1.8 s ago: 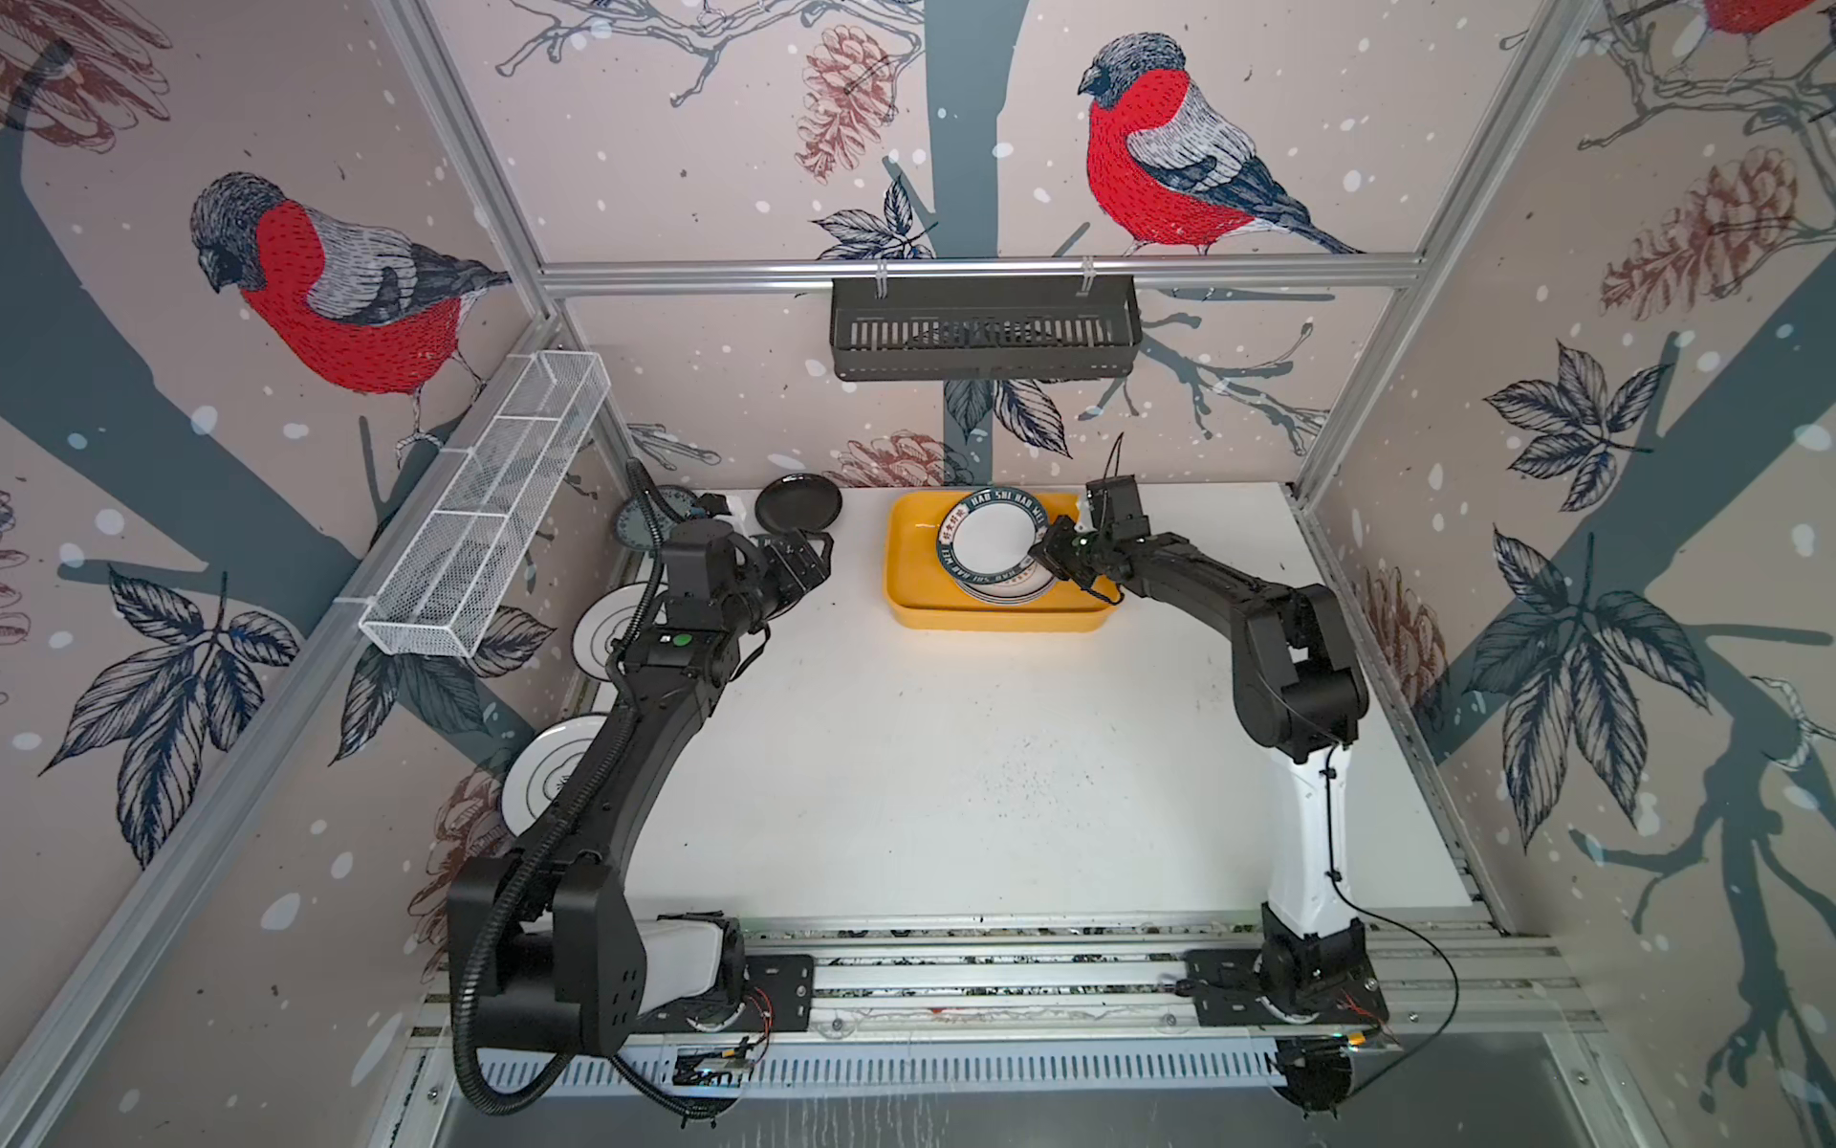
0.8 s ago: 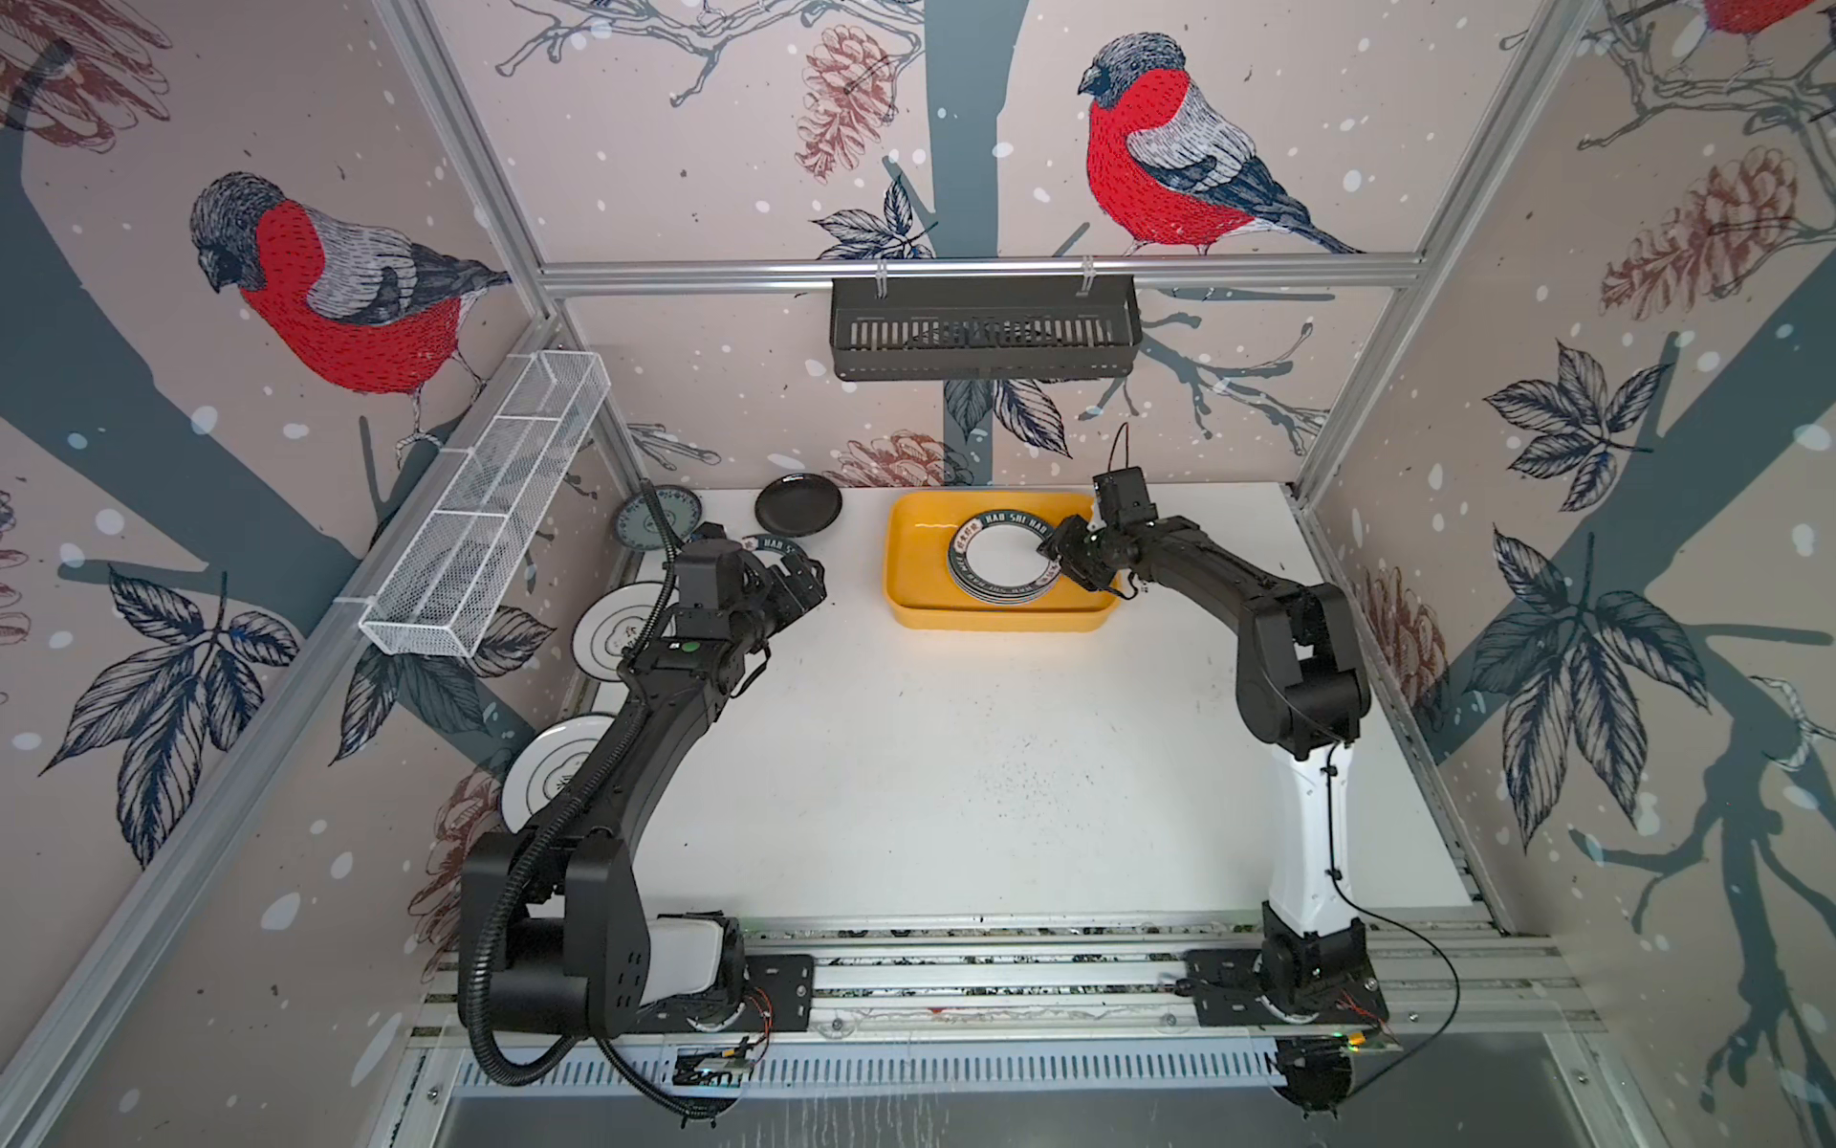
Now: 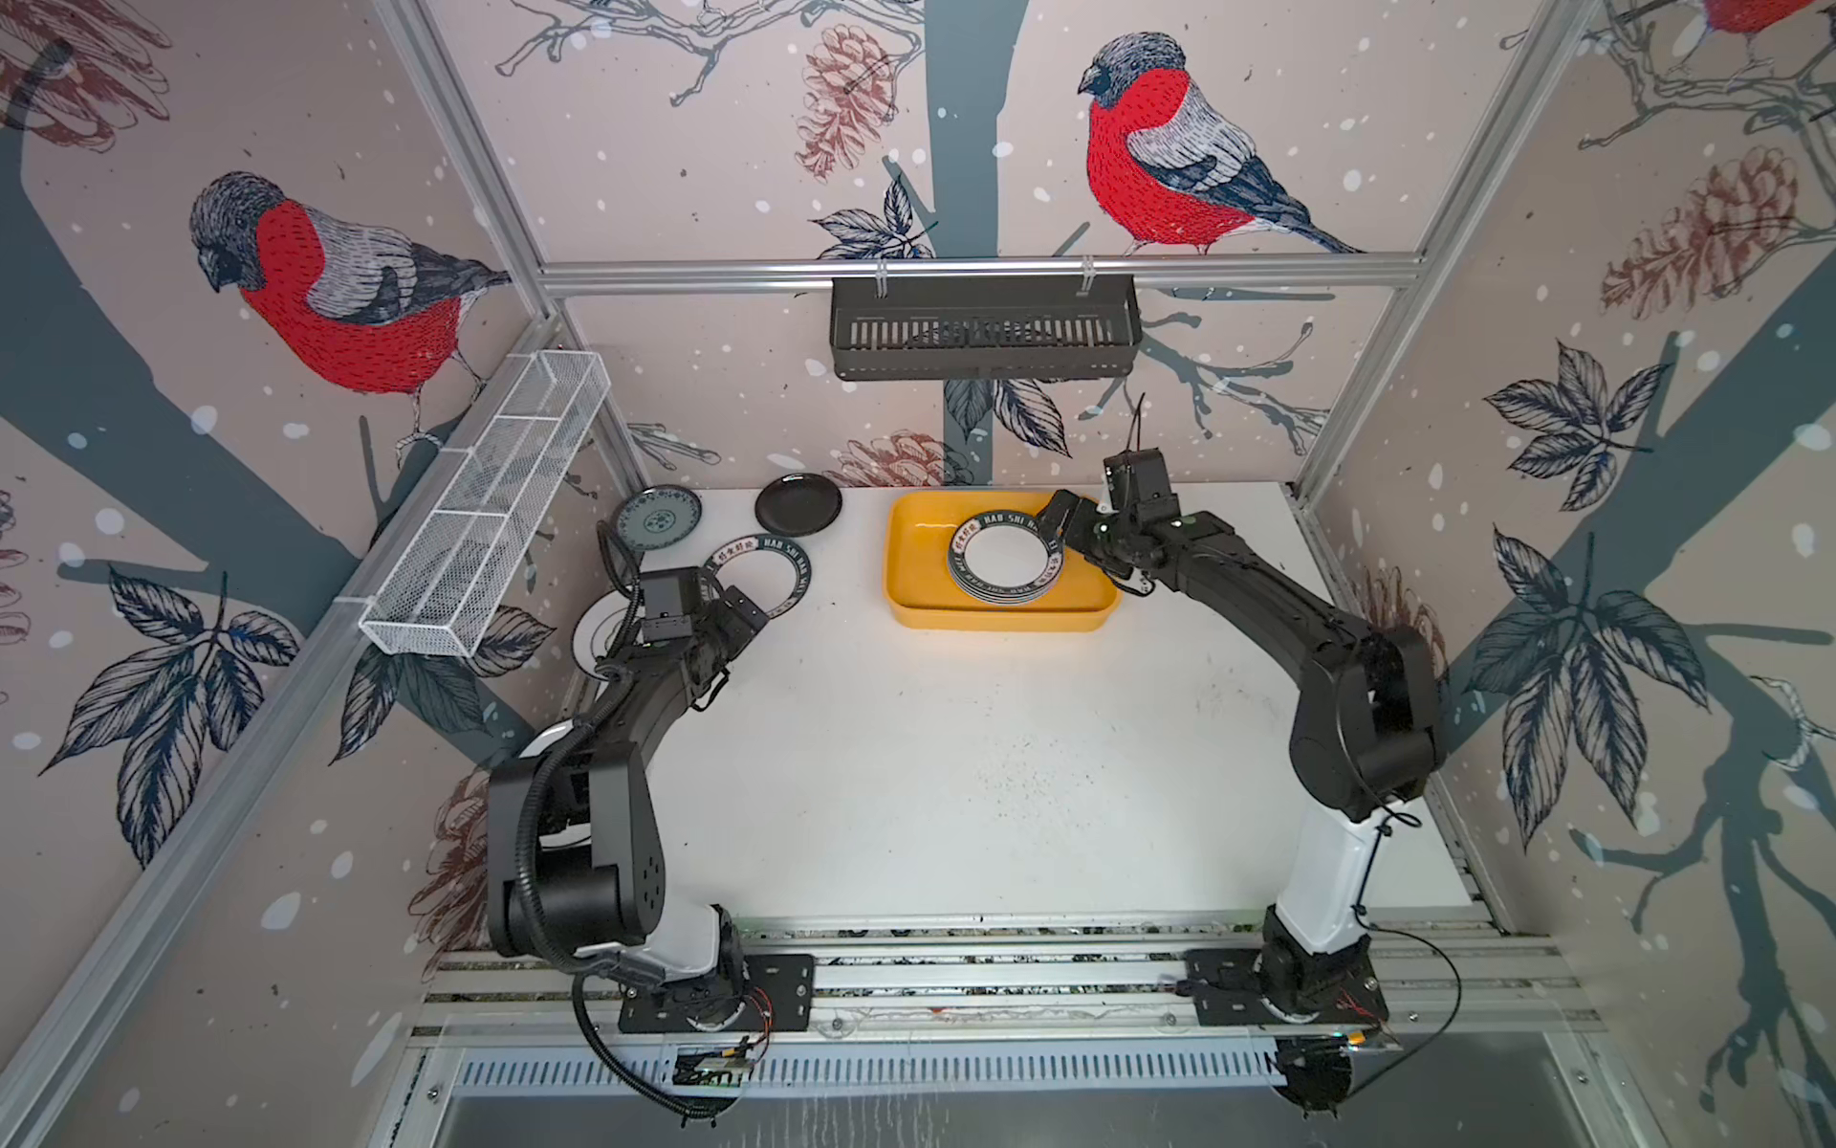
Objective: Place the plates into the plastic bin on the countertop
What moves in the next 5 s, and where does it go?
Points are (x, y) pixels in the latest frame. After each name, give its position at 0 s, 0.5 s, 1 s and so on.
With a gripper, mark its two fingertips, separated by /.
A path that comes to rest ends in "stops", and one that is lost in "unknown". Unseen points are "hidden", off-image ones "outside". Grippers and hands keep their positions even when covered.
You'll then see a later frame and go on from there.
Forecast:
green-rimmed plate: (754, 577) (754, 577) (754, 577) (754, 577) (754, 577) (754, 577) (754, 577) (754, 577) (754, 577) (789, 568) (846, 552)
robot's left gripper: (713, 658)/(756, 609) (726, 657)/(749, 616) (734, 633)/(744, 599) (738, 630)/(747, 597) (741, 632)/(749, 599) (746, 633)/(753, 600) (747, 642)/(751, 590) (750, 634)/(751, 588) (748, 621)/(748, 620) (742, 607)/(742, 604) (773, 569)/(774, 567)
robot's right gripper: (1036, 520)/(1089, 548) (1047, 509)/(1101, 536) (1061, 519)/(1116, 550) (1067, 521)/(1121, 553) (1075, 531)/(1130, 564) (1076, 534)/(1131, 567) (1082, 543)/(1137, 576) (1100, 548)/(1153, 583) (1120, 551)/(1172, 589) (1118, 549)/(1170, 588) (1090, 529)/(1141, 562)

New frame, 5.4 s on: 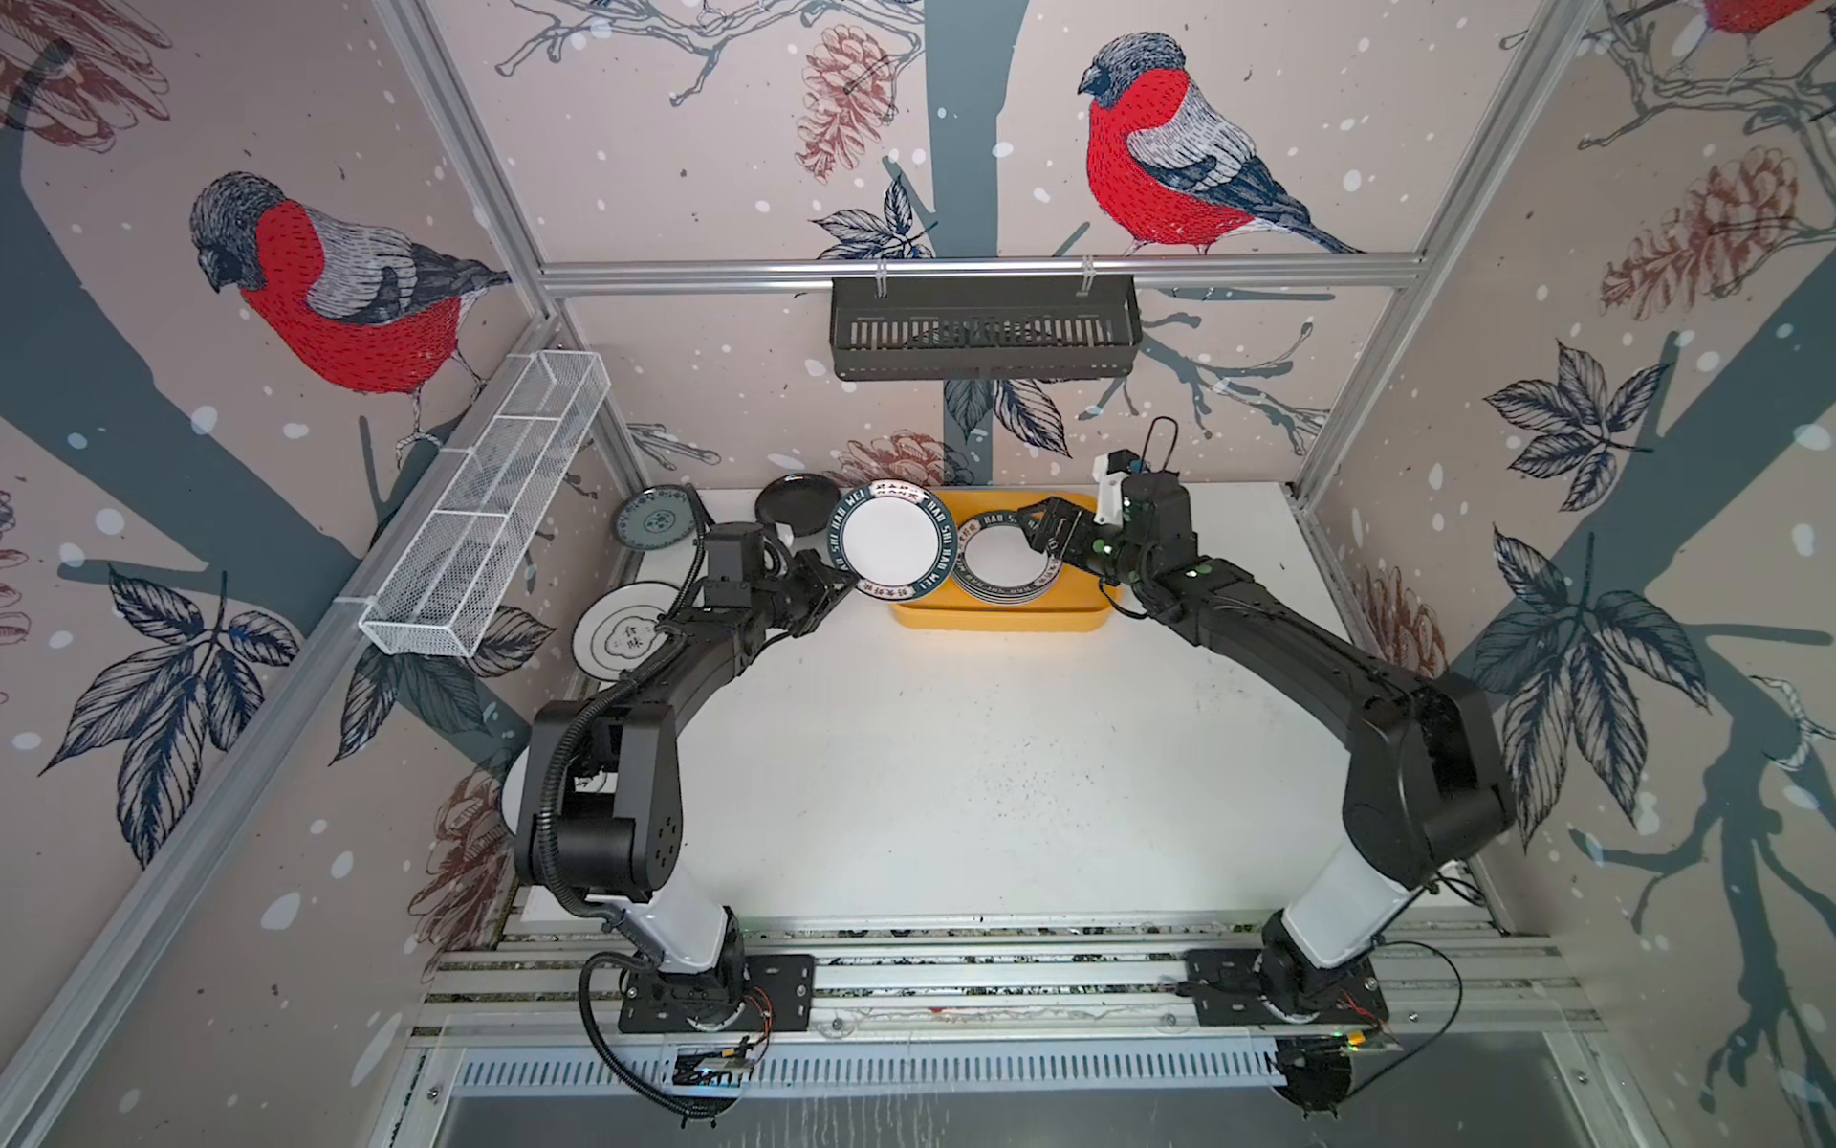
green-rimmed plate: (892, 540) (932, 536) (948, 528) (955, 528) (977, 534) (1002, 544) stops
robot's left gripper: (854, 578)/(855, 577) (901, 575)/(902, 573) (909, 566)/(910, 564) (909, 564)/(916, 551) (904, 563)/(916, 542) (870, 564)/(884, 543) (834, 578)/(850, 552) (804, 585)/(824, 552) (783, 564)/(805, 531) (766, 573)/(784, 539) (739, 630)/(757, 590)
robot's right gripper: (1019, 514)/(1067, 535) (985, 532)/(1023, 546) (993, 543)/(1009, 550) (1011, 544)/(1014, 546) (1033, 541)/(1035, 543) (1047, 549)/(1049, 551) (1056, 553)/(1064, 562) (1027, 540)/(1061, 564) (1030, 513)/(1083, 538) (1063, 498)/(1122, 526) (1056, 497)/(1114, 526)

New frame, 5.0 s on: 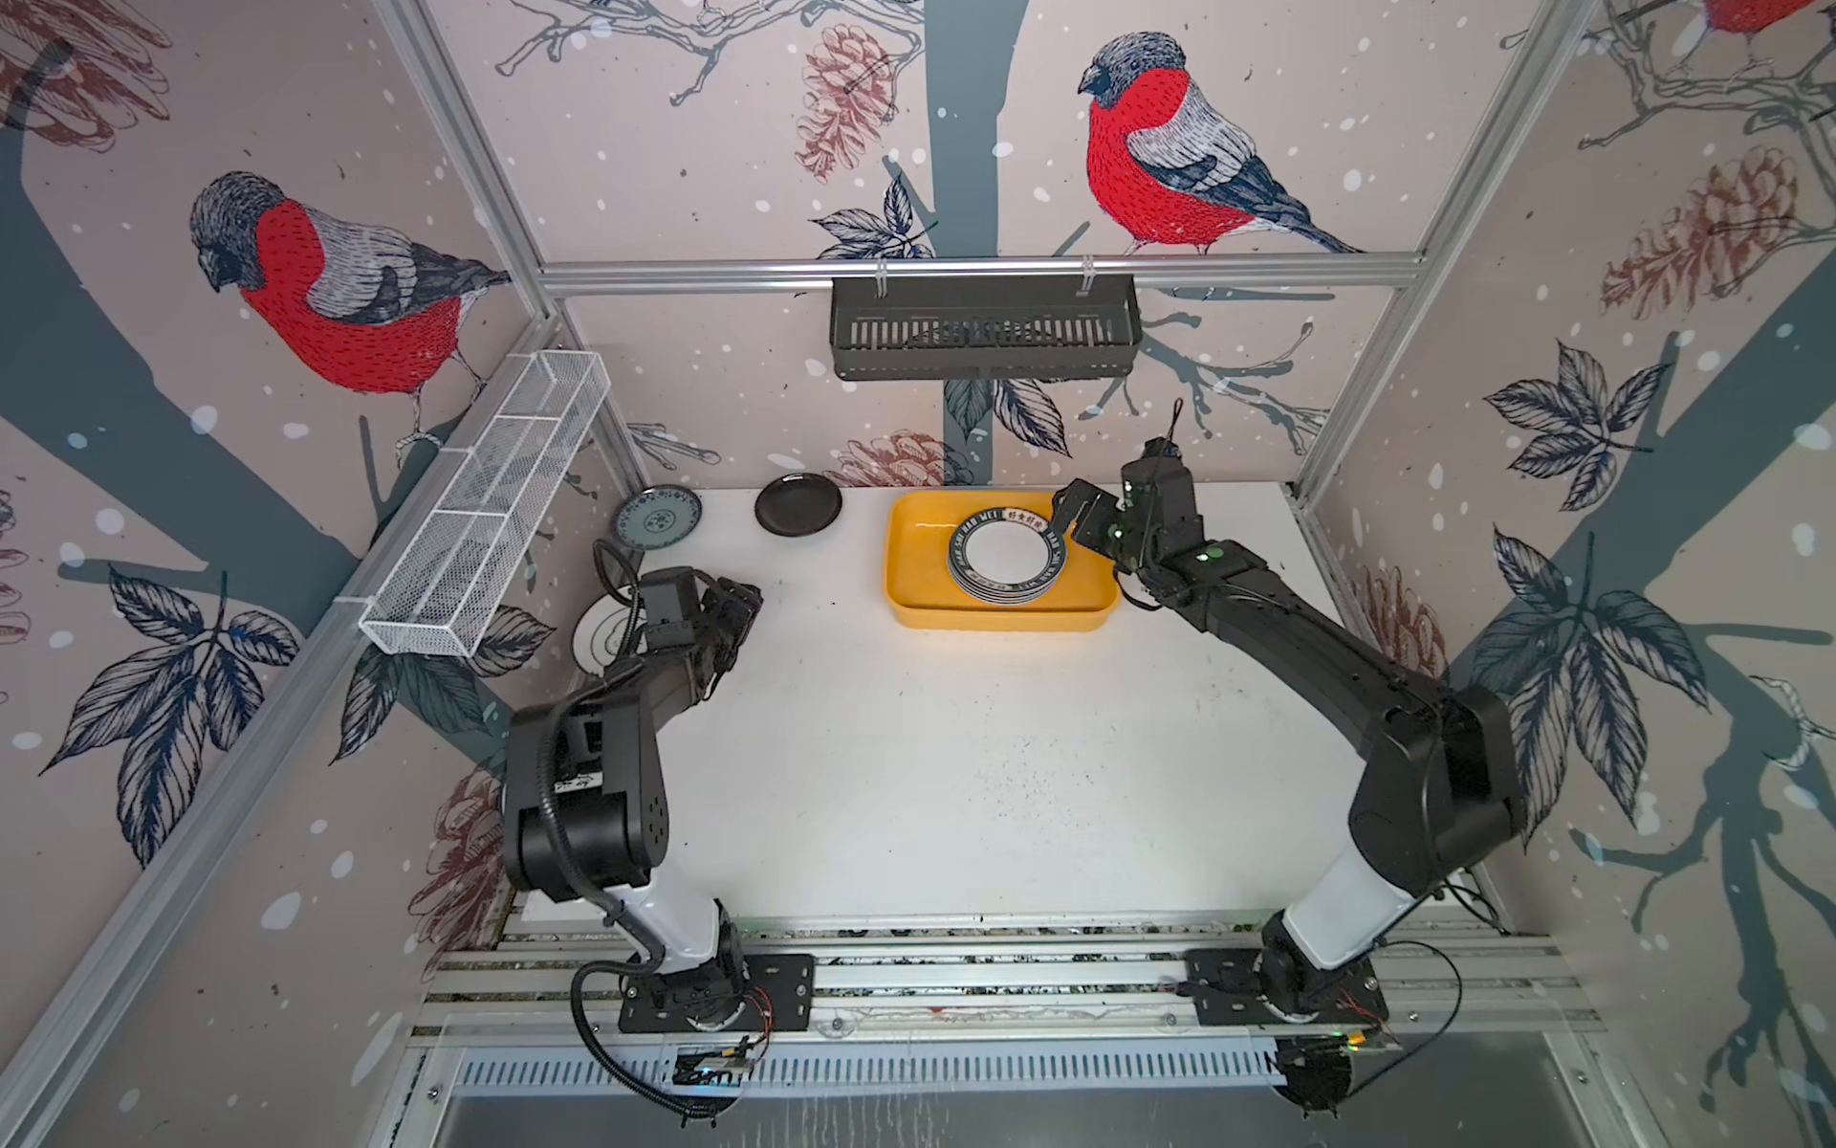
robot's left gripper: (739, 630)/(757, 590) (657, 716)/(675, 665) (626, 812)/(631, 753) (640, 845)/(634, 788) (630, 836)/(619, 787) (628, 832)/(622, 809) (618, 823)/(618, 821) (618, 798)/(618, 797) (631, 847)/(614, 787) (610, 836)/(598, 790) (602, 816)/(602, 815)
robot's right gripper: (1056, 497)/(1114, 526) (1039, 513)/(1095, 537) (1030, 525)/(1084, 547) (1018, 507)/(1072, 528) (1001, 492)/(1055, 512) stops

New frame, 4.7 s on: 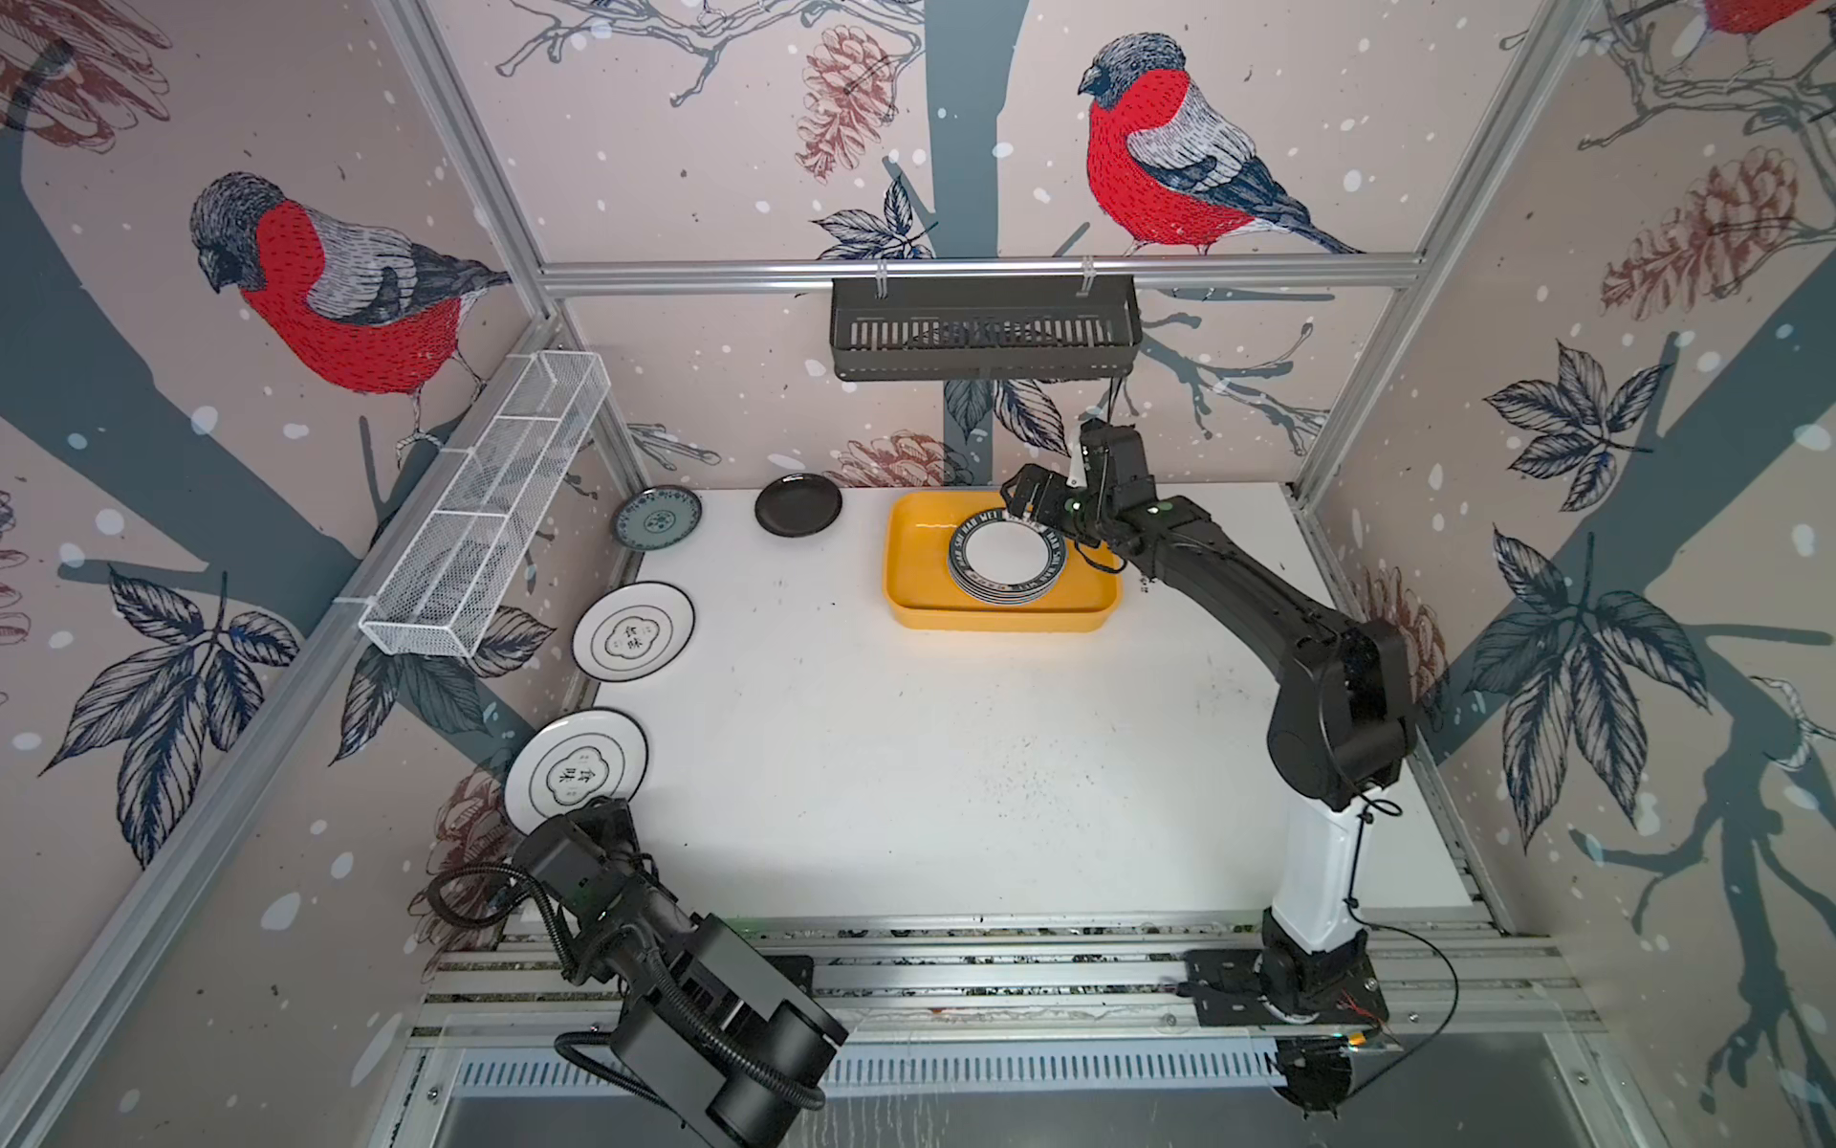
white plate with thin black rim: (577, 772) (588, 761) (610, 733) (651, 687) (731, 650) (814, 607) (867, 572) (875, 560) (878, 557) (932, 545) (975, 497)
robot's left gripper: (608, 835)/(600, 803) (598, 815)/(597, 812) (619, 796)/(619, 793) (649, 746)/(649, 743) (696, 709)/(696, 706) (784, 660)/(785, 658) (826, 608)/(827, 606) (831, 599)/(832, 597) (831, 595)/(832, 593) (817, 599)/(829, 568) (737, 652)/(765, 602)
robot's right gripper: (1004, 488)/(1057, 511) (1002, 485)/(1055, 508) (997, 487)/(1048, 510) (990, 473)/(1040, 495) (989, 482)/(1038, 503) (977, 492)/(1024, 513) (929, 519)/(973, 531) (918, 538)/(947, 544) (931, 553)/(936, 555) (982, 543)/(985, 544) (1024, 499)/(1027, 501)

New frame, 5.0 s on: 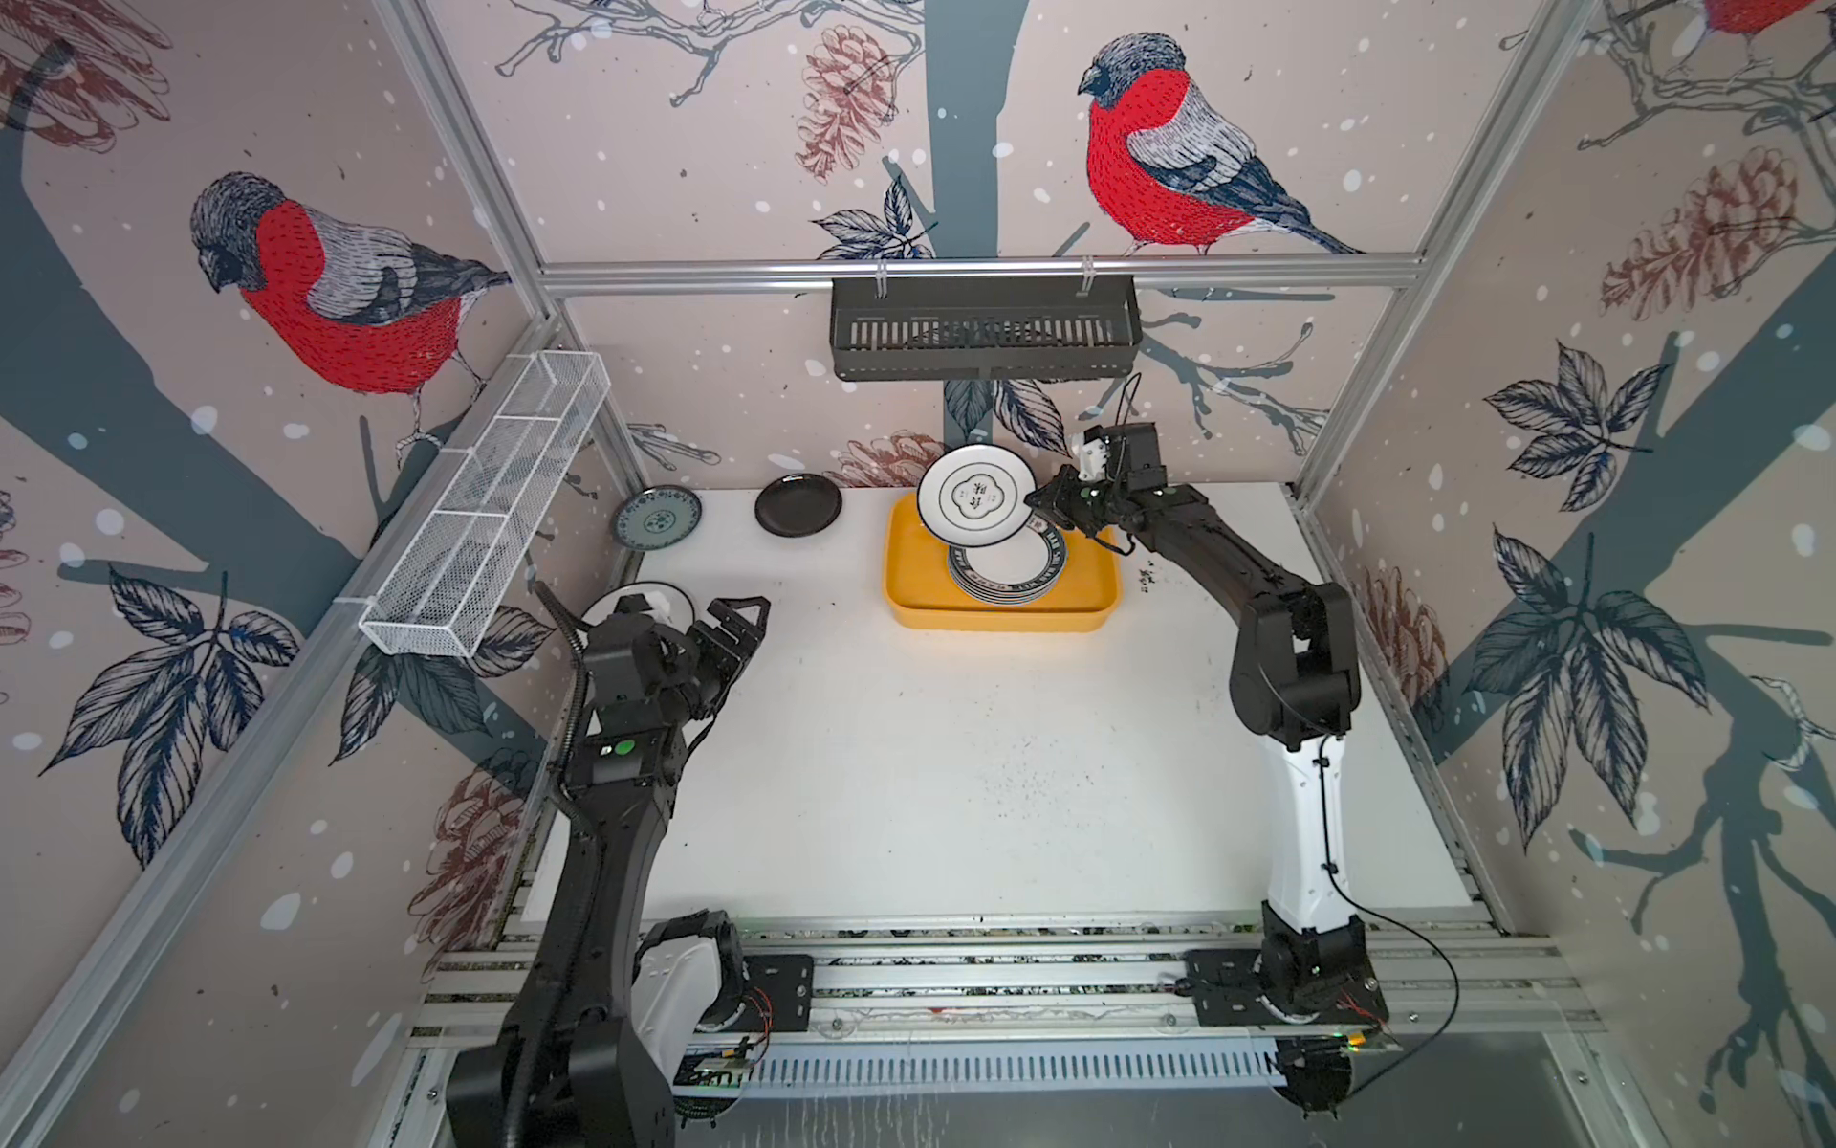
white plate with thin black rim: (975, 497) (992, 513) (1005, 528) (1009, 542) stops
robot's left gripper: (737, 652)/(765, 602) (712, 681)/(744, 626) (716, 667)/(746, 614) (710, 671)/(739, 617) (691, 678)/(716, 622) (634, 705)/(657, 644) (627, 734)/(642, 673) (636, 713)/(636, 660) (632, 682)/(619, 642) (633, 670)/(629, 662) (639, 654)/(638, 651)
robot's right gripper: (1024, 499)/(1027, 501) (1041, 517)/(1044, 519) (1050, 531)/(1053, 533) (1052, 541)/(1059, 547) (1042, 529)/(1076, 555) (1011, 517)/(1058, 545) (1010, 492)/(1059, 519) (1014, 483)/(1065, 510) (1031, 498)/(1084, 528) (1033, 515)/(1087, 547) (1036, 532)/(1090, 564)

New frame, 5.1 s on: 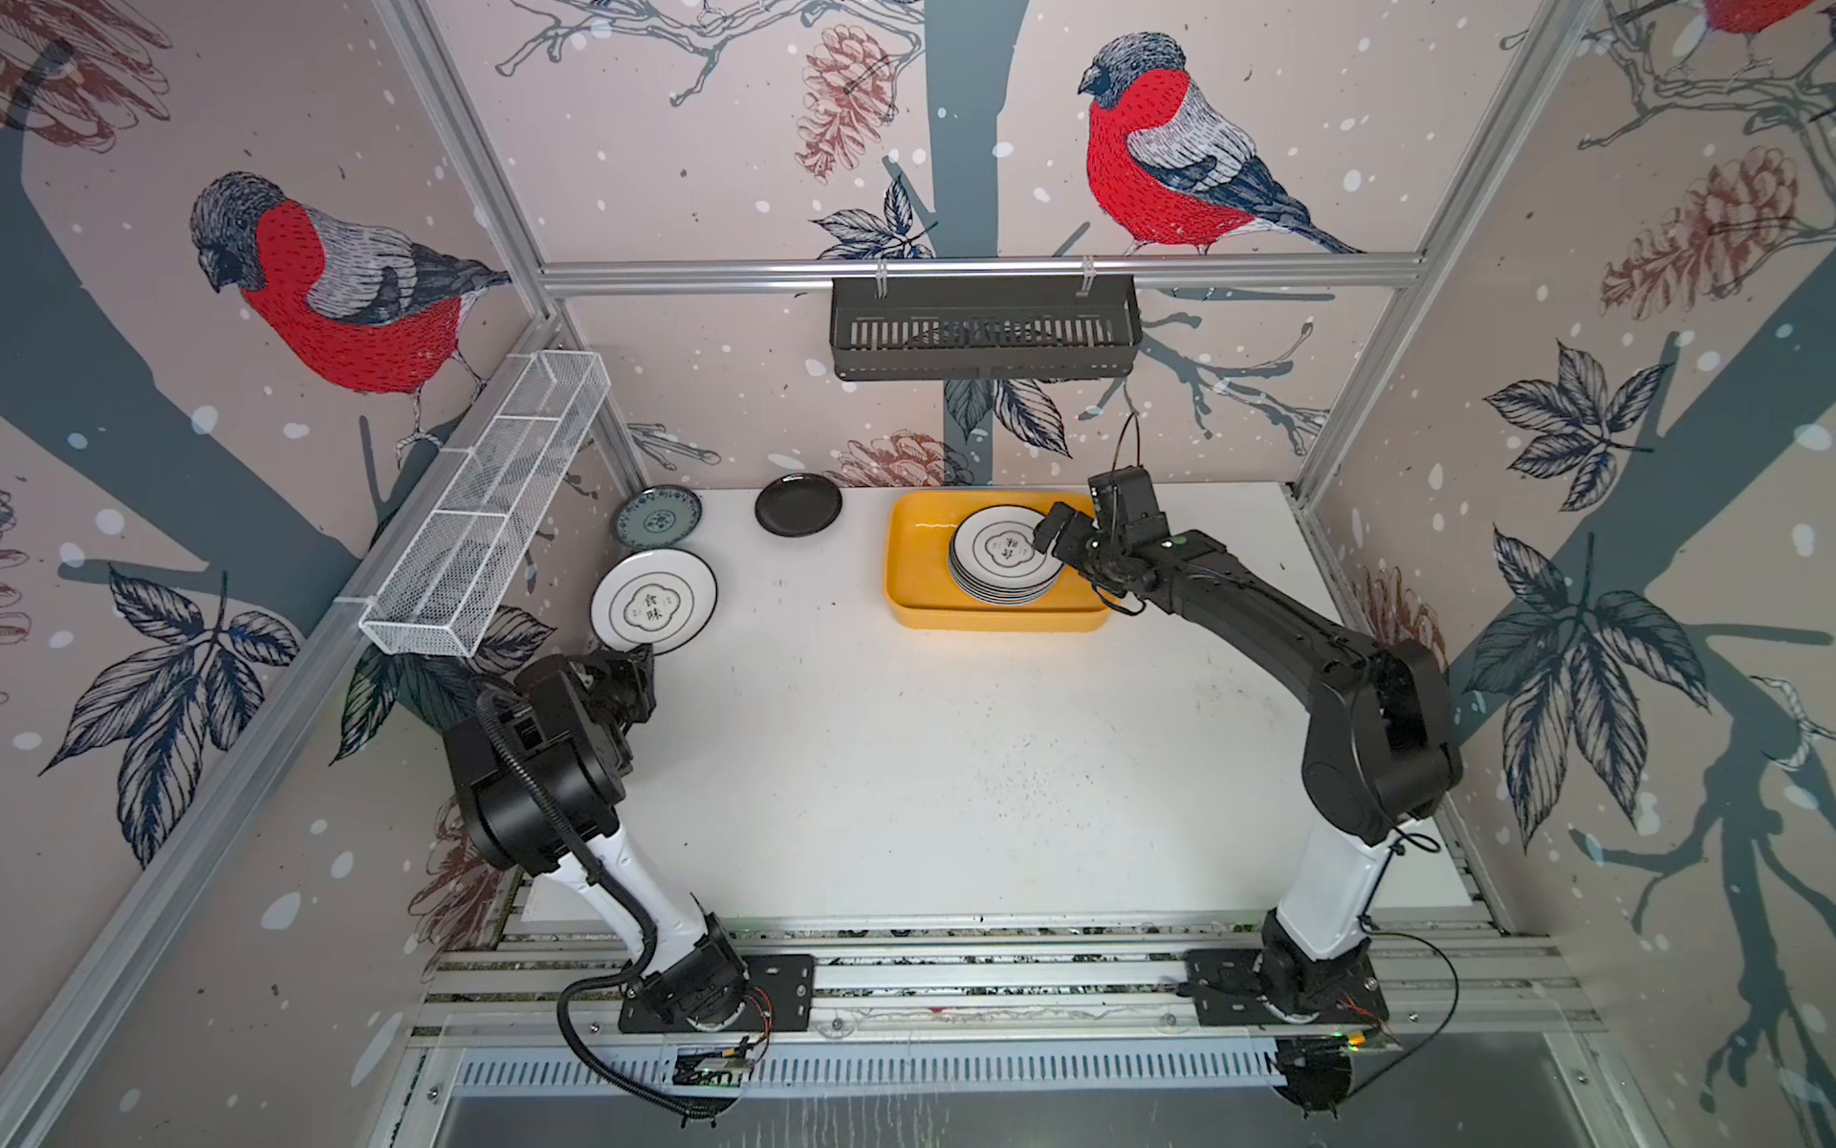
white plate with thin black rim: (654, 600) (754, 553) (850, 525) (937, 523) (976, 520) (981, 517) (985, 515) (998, 519) (1014, 525) stops
robot's left gripper: (651, 648)/(650, 646) (726, 597)/(727, 595) (827, 555)/(829, 553) (908, 553)/(910, 550) (938, 547)/(939, 544) (941, 546)/(943, 544) (937, 549)/(948, 529) (893, 546)/(911, 517) (831, 559)/(869, 527) (807, 539)/(851, 509) (795, 532)/(837, 502)
robot's right gripper: (1036, 530)/(1091, 562) (1056, 531)/(1112, 564) (1049, 526)/(1098, 554) (1027, 539)/(1071, 562) (1015, 543)/(1045, 563) (1021, 548)/(1030, 555) (1025, 542)/(1027, 544) (1044, 544)/(1046, 546) stops

